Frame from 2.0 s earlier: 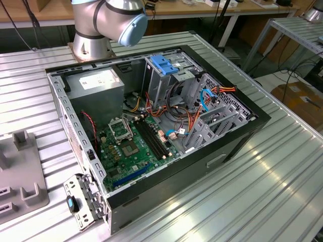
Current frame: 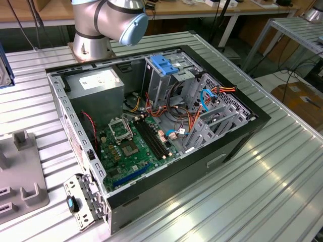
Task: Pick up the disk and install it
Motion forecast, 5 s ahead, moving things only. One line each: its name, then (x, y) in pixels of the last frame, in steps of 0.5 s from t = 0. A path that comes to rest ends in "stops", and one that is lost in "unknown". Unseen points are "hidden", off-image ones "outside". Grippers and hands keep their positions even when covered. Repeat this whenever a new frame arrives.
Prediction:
hard disk in blue caddy: (4, 70) (4, 68) (5, 67) (5, 65) (6, 64) (7, 61) (7, 61) (8, 58) (10, 50) (13, 47) (14, 45)

